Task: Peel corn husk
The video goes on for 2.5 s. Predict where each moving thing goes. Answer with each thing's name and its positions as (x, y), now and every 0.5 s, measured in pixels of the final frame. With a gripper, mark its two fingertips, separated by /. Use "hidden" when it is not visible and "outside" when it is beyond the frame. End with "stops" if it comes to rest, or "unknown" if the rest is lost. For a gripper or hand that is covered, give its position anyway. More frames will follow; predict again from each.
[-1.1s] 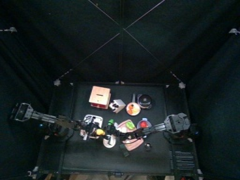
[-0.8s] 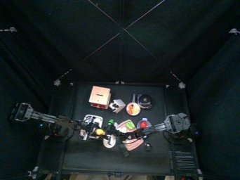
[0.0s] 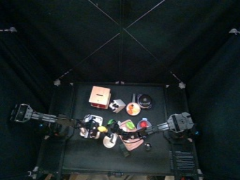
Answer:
yellow toy corn: (103, 129) (106, 126) (108, 124) stops
robot's left gripper: (103, 128)/(102, 134) (103, 127)/(102, 132) (104, 126)/(102, 134) (105, 123)/(103, 132) (108, 124)/(106, 132) (108, 125)/(107, 129)
robot's right gripper: (103, 133)/(106, 126) (107, 130)/(110, 123) stops

